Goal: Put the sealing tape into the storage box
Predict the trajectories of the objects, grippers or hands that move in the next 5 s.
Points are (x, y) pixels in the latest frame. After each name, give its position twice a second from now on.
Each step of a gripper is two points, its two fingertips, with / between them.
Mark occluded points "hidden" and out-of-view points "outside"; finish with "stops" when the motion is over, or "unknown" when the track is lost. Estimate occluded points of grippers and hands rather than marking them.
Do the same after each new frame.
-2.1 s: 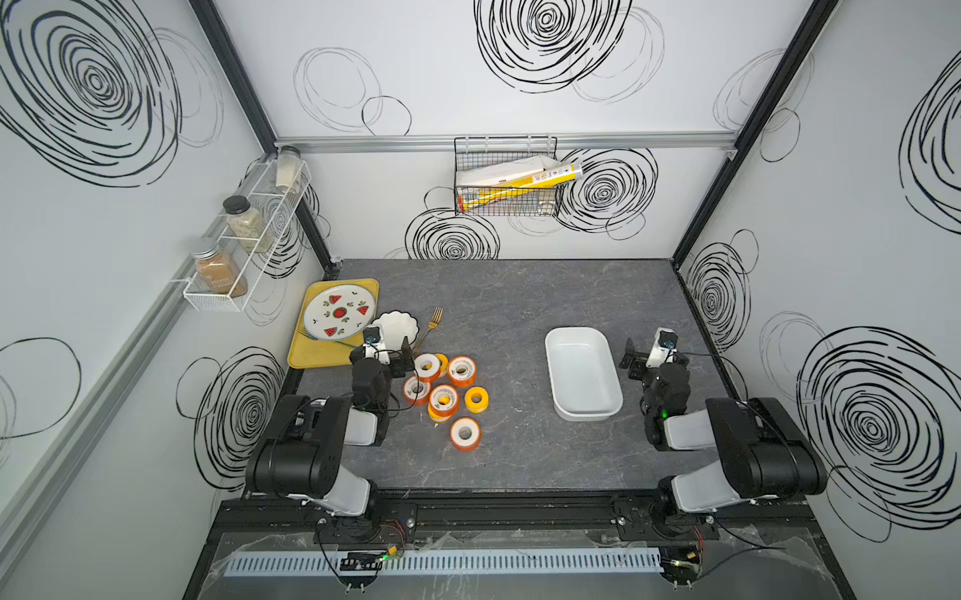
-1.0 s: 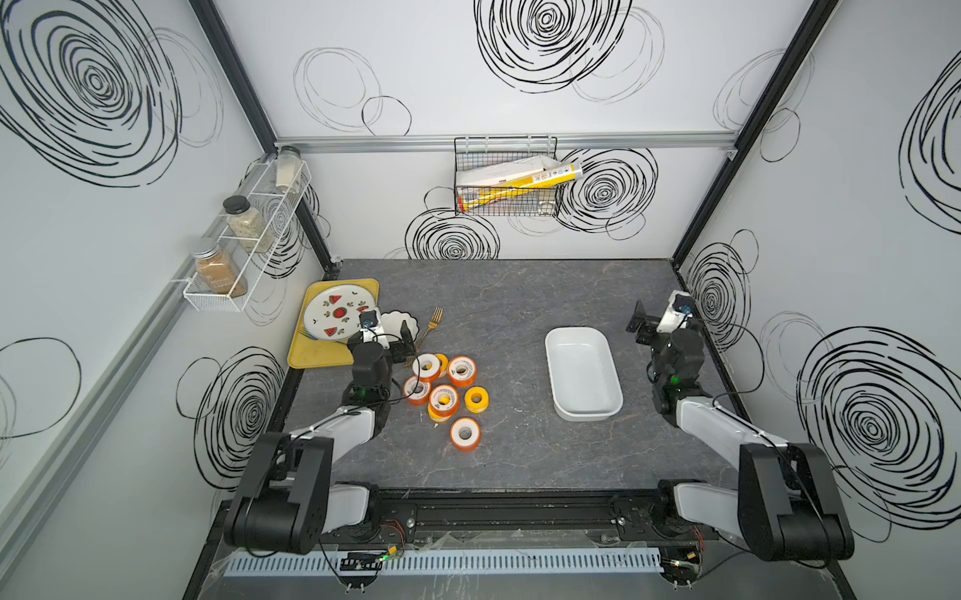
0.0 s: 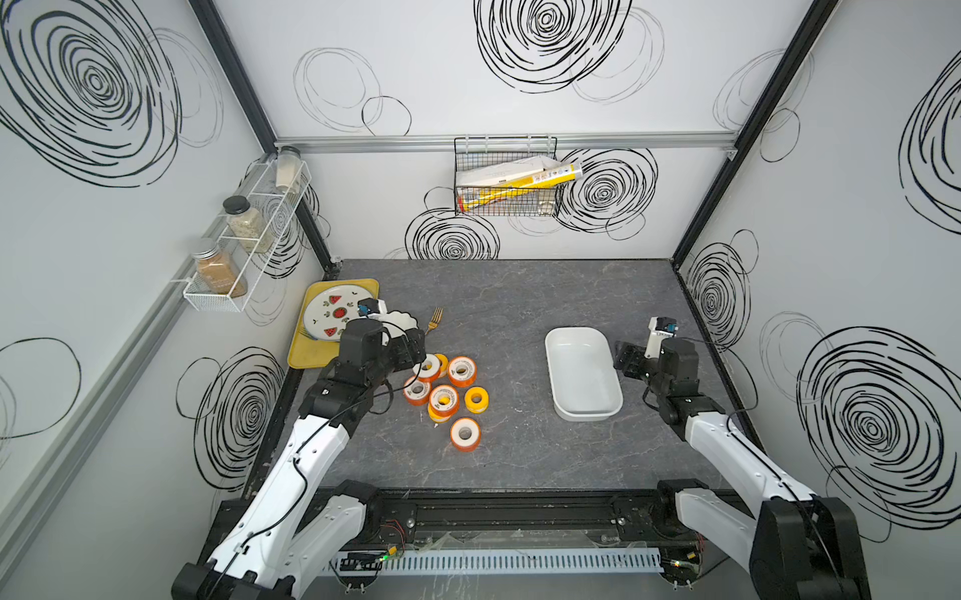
white storage box: (583, 374) (583, 374) (583, 374) (566, 372) (549, 372) stops
robot's left gripper: (390, 342)/(422, 333) (380, 348)/(412, 339) (381, 348)/(412, 340) (380, 348)/(410, 340) (380, 348)/(410, 340) (381, 348)/(411, 340) (381, 348)/(411, 340) (381, 348)/(411, 340) (383, 348)/(413, 341) (397, 352)/(427, 347) (437, 362)/(475, 361)
robot's right gripper: (614, 343)/(642, 349) (604, 352)/(622, 355) (600, 362)/(607, 363) (588, 361)/(590, 362) (570, 362)/(572, 362) (563, 360)/(577, 362) (597, 351)/(620, 354) (615, 358)/(648, 369) stops

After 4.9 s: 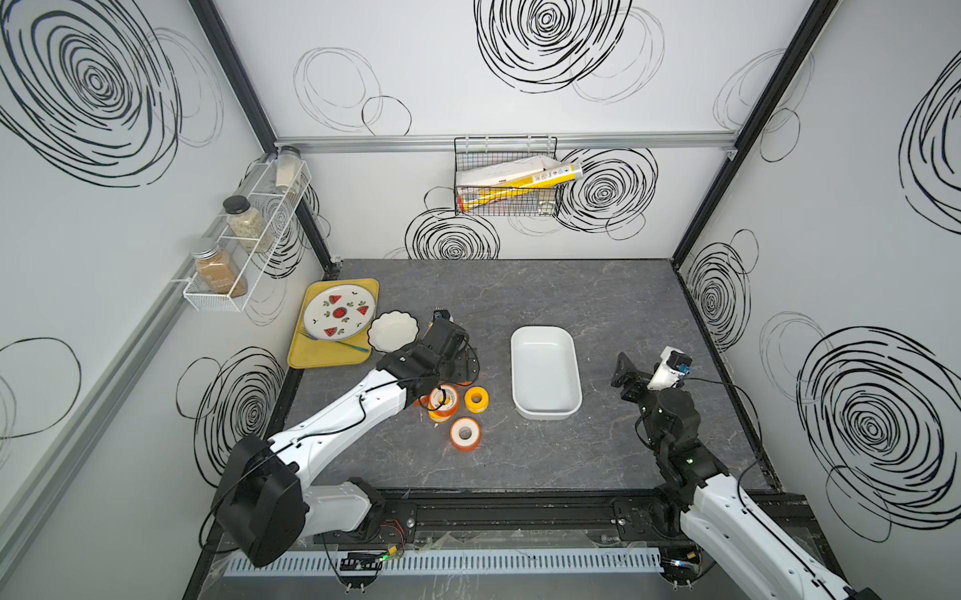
robot's left gripper: (435, 362)/(473, 360) (436, 367)/(473, 366) (442, 368)/(478, 367) (445, 370)/(478, 370) (447, 370)/(474, 371) (466, 344)/(494, 346) (532, 346)/(558, 352) (538, 349)/(564, 354) (540, 347)/(568, 353) (539, 338)/(554, 341) (534, 359)/(539, 361)

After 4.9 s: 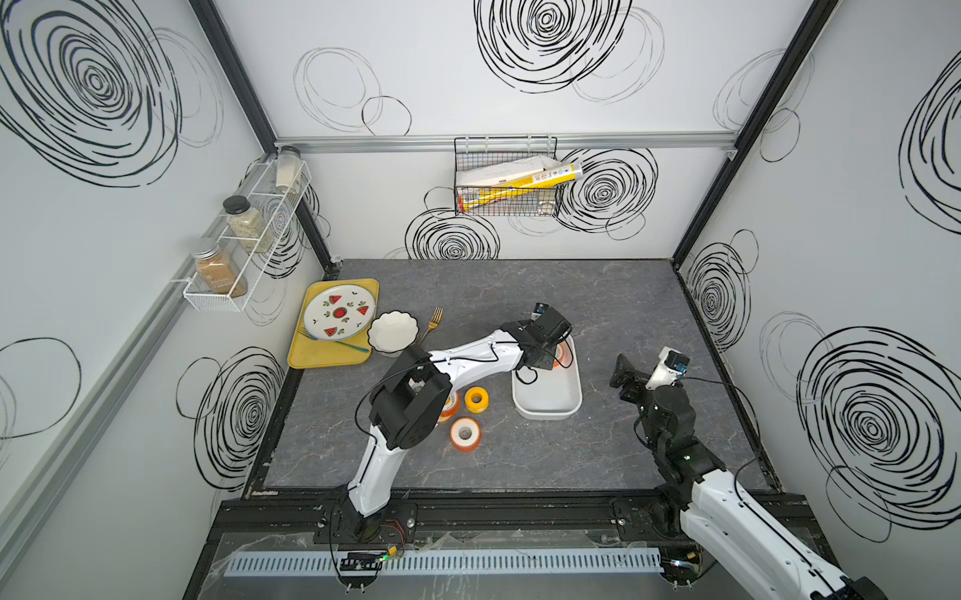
robot's left gripper: (535, 353)/(540, 354) (535, 367)/(539, 368) (540, 363)/(547, 365) (532, 361)/(546, 365) (487, 322)/(512, 325) (387, 351)/(420, 347) (378, 355)/(413, 350) stops
robot's right gripper: (619, 356)/(654, 367) (619, 356)/(654, 367) (619, 356)/(654, 367) (619, 356)/(654, 367) (619, 356)/(654, 367) (603, 341)/(636, 348) (510, 341)/(542, 333) (448, 361)/(479, 347) (443, 362)/(474, 348) (443, 372)/(472, 358) (446, 371)/(470, 360)

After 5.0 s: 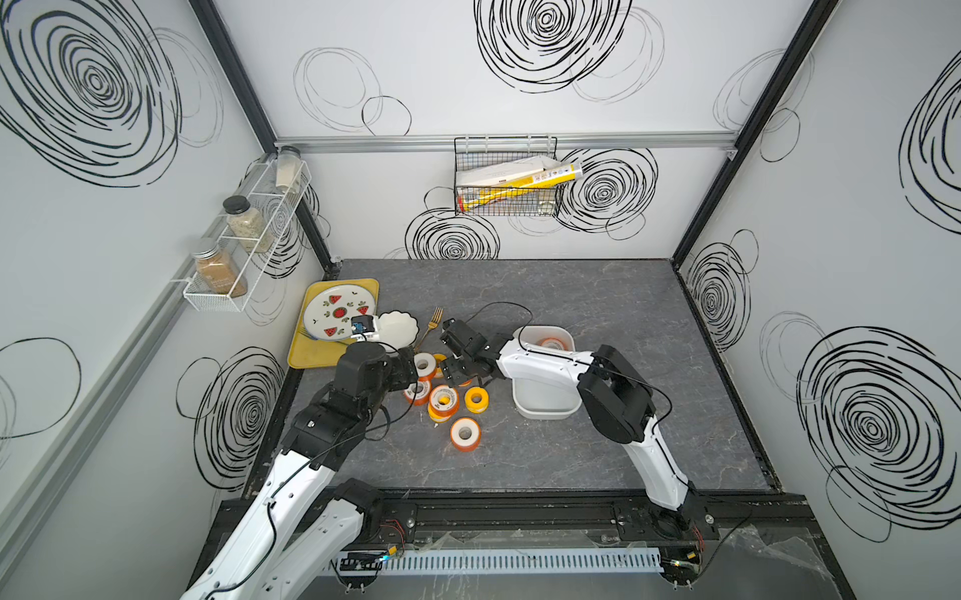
orange and white tape roll: (461, 371) (461, 371) hidden hidden (539, 374) (539, 376) (538, 375) (538, 375) (537, 373) (532, 370) (530, 369)
robot's right gripper: (446, 372)/(470, 360) (448, 370)/(470, 359) (467, 341)/(492, 331) (526, 357)/(551, 351) (526, 368)/(550, 362) (520, 367)/(549, 359) (545, 359)/(552, 357) (559, 380)/(561, 379) (551, 382)/(553, 382) (544, 378)/(546, 378) (553, 364)/(558, 363)

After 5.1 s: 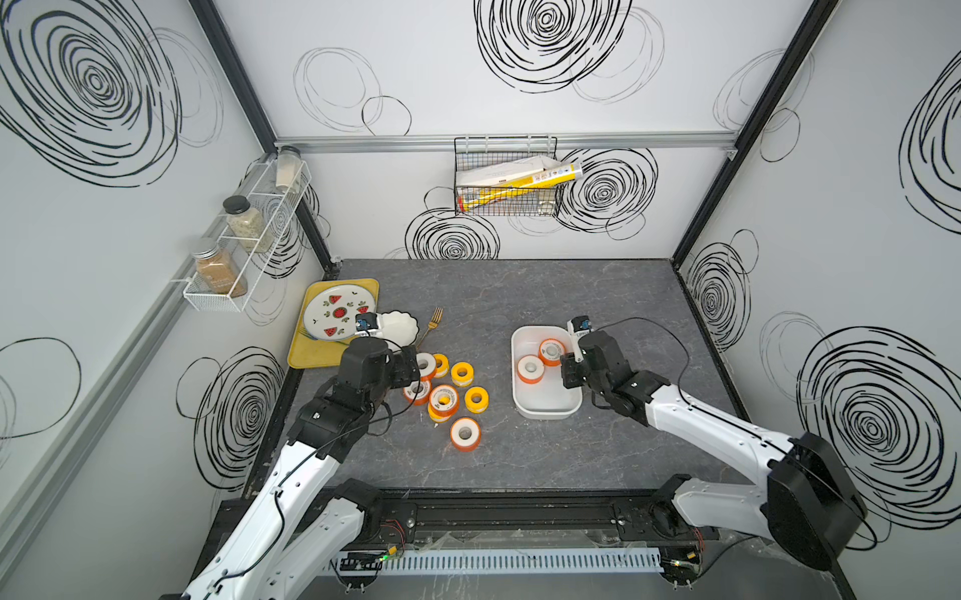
robot's left gripper: (379, 354)/(414, 348) (380, 354)/(414, 348) (378, 355)/(418, 348) (389, 364)/(428, 353) (397, 375)/(433, 361) (403, 376)/(438, 364) (410, 370)/(441, 360) (412, 368)/(437, 360) (428, 354)/(455, 348) (477, 352)/(505, 352) (518, 369)/(546, 375)
robot's right gripper: (561, 358)/(569, 357) (592, 358)/(619, 360) (606, 358)/(644, 369) stops

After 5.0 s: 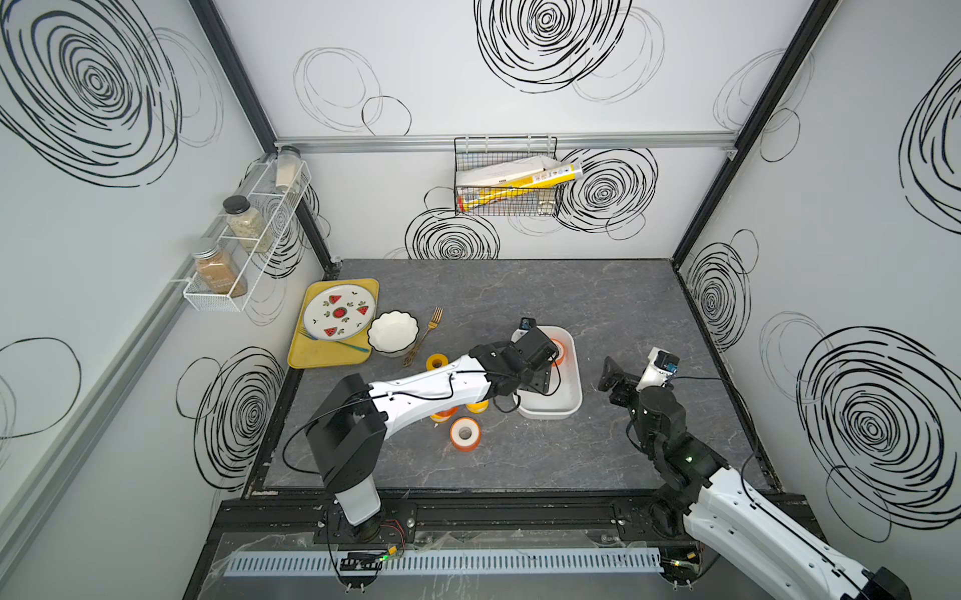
robot's left gripper: (517, 369)/(546, 375) (539, 378)/(566, 385) (541, 382)/(568, 389) (544, 374)/(574, 382) (531, 372)/(538, 373) (528, 394)/(532, 396) (534, 401)/(538, 403) (546, 401)/(550, 402) (548, 394)/(556, 398) (534, 368)/(552, 375) (422, 356)/(452, 355)

